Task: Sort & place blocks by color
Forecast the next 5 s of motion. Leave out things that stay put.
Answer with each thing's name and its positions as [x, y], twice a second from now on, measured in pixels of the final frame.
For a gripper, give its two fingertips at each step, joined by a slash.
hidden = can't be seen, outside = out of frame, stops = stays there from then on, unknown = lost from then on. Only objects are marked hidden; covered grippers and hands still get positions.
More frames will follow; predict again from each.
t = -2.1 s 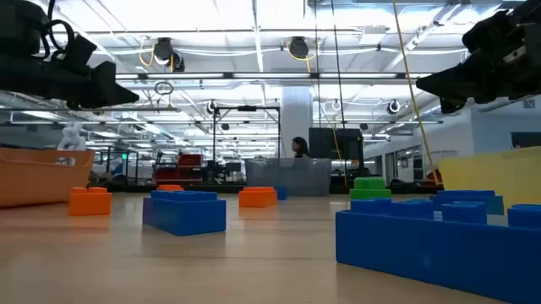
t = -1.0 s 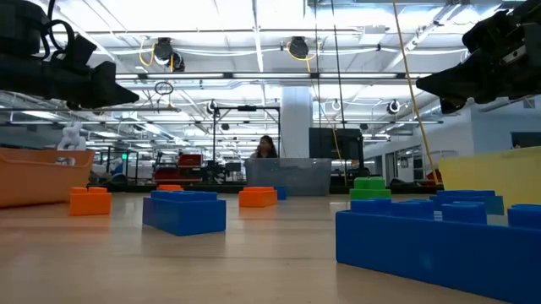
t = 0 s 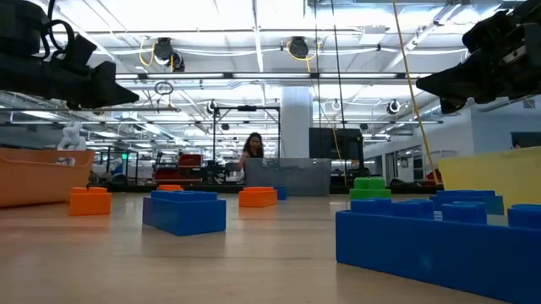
orange block: [170, 193] [170, 193] [170, 193] [170, 193] [170, 193] [170, 193] [176, 190] [187, 185] [220, 156] [288, 91] [296, 85]
robot's left gripper: [139, 98]/[141, 97] [139, 98]/[141, 98] [140, 85]/[141, 83] [149, 76]/[149, 74] [172, 104]/[174, 102] [196, 145]/[191, 151] [185, 173]/[162, 179] [180, 194]/[156, 200] [208, 169]/[199, 174] [283, 107]/[281, 104] [292, 102]/[291, 98]
robot's right gripper: [422, 95]/[422, 95] [421, 92]/[421, 92] [418, 66]/[418, 66] [409, 83]/[409, 84] [410, 65]/[411, 68] [409, 65]/[413, 70] [409, 65]/[412, 72] [414, 41]/[412, 52] [414, 42]/[413, 52] [396, 62]/[394, 66] [349, 50]/[347, 51]

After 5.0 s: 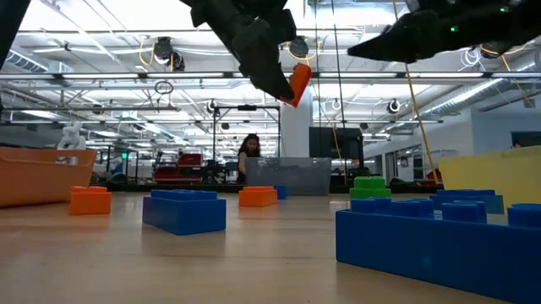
orange block: [296, 85] [284, 92] [286, 91] [288, 90] [286, 90] [286, 85] [286, 86] [280, 89] [289, 96] [320, 110] [352, 124]
robot's left gripper: [292, 102]/[291, 98] [278, 109]/[278, 104] [279, 108]/[278, 102] [284, 107]/[282, 98] [280, 107]/[277, 98] [279, 105]/[276, 96] [278, 106]/[276, 97] [269, 112]/[266, 103] [268, 110]/[266, 100] [270, 115]/[267, 103] [250, 85]/[251, 81]
robot's right gripper: [349, 50]/[347, 51] [308, 67]/[306, 64] [296, 75]/[293, 70] [292, 80]/[287, 75] [293, 86]/[287, 80] [297, 96]/[290, 89] [295, 94]/[289, 85] [291, 77]/[285, 66] [283, 89]/[278, 77] [287, 104]/[285, 100] [359, 110]/[358, 107]

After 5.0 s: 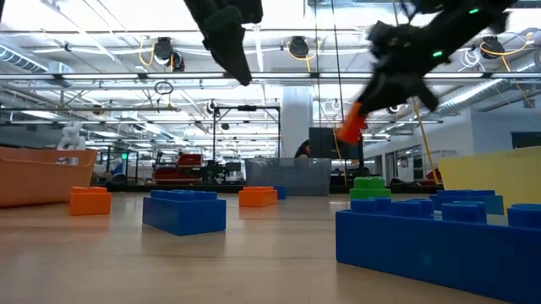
orange block: [352, 124] [415, 117] [491, 133] hidden hidden hidden hidden hidden hidden hidden hidden
green block: [370, 192] [370, 192] [370, 192] [370, 192] [370, 192] [370, 192] [370, 192] [371, 192] [373, 192] [372, 191] [361, 172]
robot's left gripper: [250, 85]/[251, 81] [254, 92]/[256, 89] [245, 117]/[245, 115] [252, 118]/[253, 114] [264, 121]/[262, 118] [264, 146]/[268, 153] [257, 155]/[261, 161] [269, 150]/[277, 153] [273, 149]/[280, 151] [298, 127]/[309, 126] [304, 133]/[311, 128]
robot's right gripper: [359, 110]/[358, 107] [425, 96]/[424, 96] [490, 114]/[488, 116] [511, 112]/[504, 120] [484, 91]/[477, 109] [401, 94]/[399, 105] [365, 145]/[374, 145] [366, 174]/[377, 173] [368, 192]/[376, 186] [361, 195]/[367, 191] [357, 181]/[358, 178]

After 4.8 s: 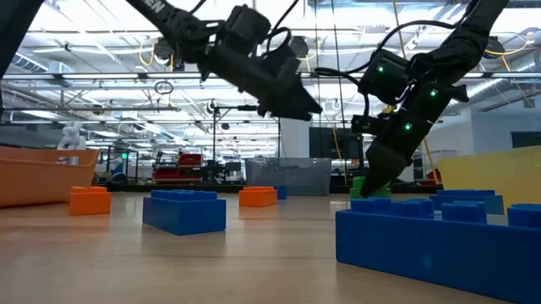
green block: [370, 191] [347, 143] [340, 127] [333, 120] [334, 124] [333, 126] [331, 121] [332, 120] [332, 121] [330, 120] [326, 121]
robot's left gripper: [312, 117]/[321, 110] [314, 124]/[317, 125] [317, 120]/[321, 120] [319, 117]/[324, 116] [322, 114]/[324, 113] [320, 119]/[321, 118] [309, 129]/[316, 131] [310, 123]/[319, 123] [321, 112]/[327, 109] [318, 116]/[324, 115] [317, 118]/[323, 117]
robot's right gripper: [363, 193]/[365, 190] [339, 141]/[339, 140] [332, 129]/[331, 127] [327, 120]/[326, 119] [326, 124]/[325, 123] [326, 124]/[325, 123] [322, 118]/[322, 117] [324, 121]/[324, 120] [323, 121]/[323, 120] [322, 119]/[321, 118] [320, 116]/[320, 115]

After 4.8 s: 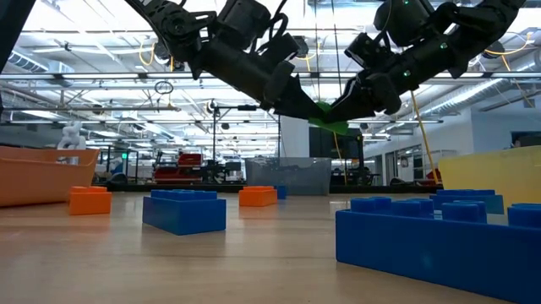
green block: [330, 119] [322, 124] [313, 129] [305, 134] [262, 114] [219, 94] [139, 93] [71, 104] [35, 132] hidden hidden
robot's left gripper: [318, 117]/[324, 115] [317, 119]/[320, 119] [314, 122]/[318, 122] [294, 134]/[298, 135] [264, 96]/[268, 95] [207, 96]/[209, 93] [106, 87]/[103, 85] [62, 96]/[61, 98] [18, 121]/[15, 126] [29, 126]/[26, 132] [144, 82]/[145, 71]
robot's right gripper: [321, 119]/[321, 117] [320, 115]/[319, 114] [321, 119]/[322, 117] [329, 129]/[327, 124] [329, 129]/[327, 124] [331, 131]/[329, 127] [334, 134]/[333, 133] [335, 135]/[337, 138] [334, 129]/[334, 132] [333, 128]/[332, 129] [334, 128]/[336, 136]

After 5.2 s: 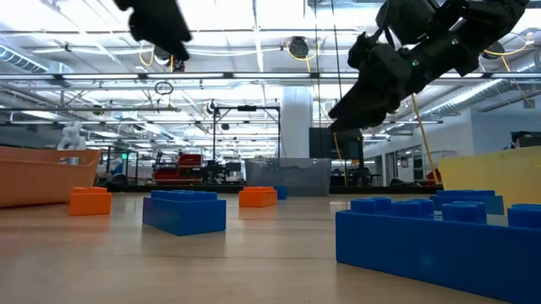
orange block: [258, 197] [258, 197] [258, 197] [258, 197] [258, 197] [257, 197] [256, 192] [264, 169] [272, 145] [277, 133] [289, 124]
robot's left gripper: [191, 60]/[193, 42] [242, 91]/[246, 76] [244, 143]/[247, 135] [263, 154]/[272, 148] [252, 165]/[264, 164] [250, 183]/[262, 183] [246, 191]/[267, 193] [250, 202]/[264, 207] [271, 162]/[277, 164] [270, 135]/[276, 137] [300, 126]/[304, 123]
robot's right gripper: [328, 114]/[329, 127] [329, 117]/[328, 126] [341, 137]/[342, 140] [337, 134]/[342, 135] [342, 138]/[346, 137] [342, 139]/[345, 138] [343, 140]/[346, 139] [342, 140]/[346, 139] [344, 142]/[348, 140] [343, 140]/[347, 140] [344, 136]/[347, 127]

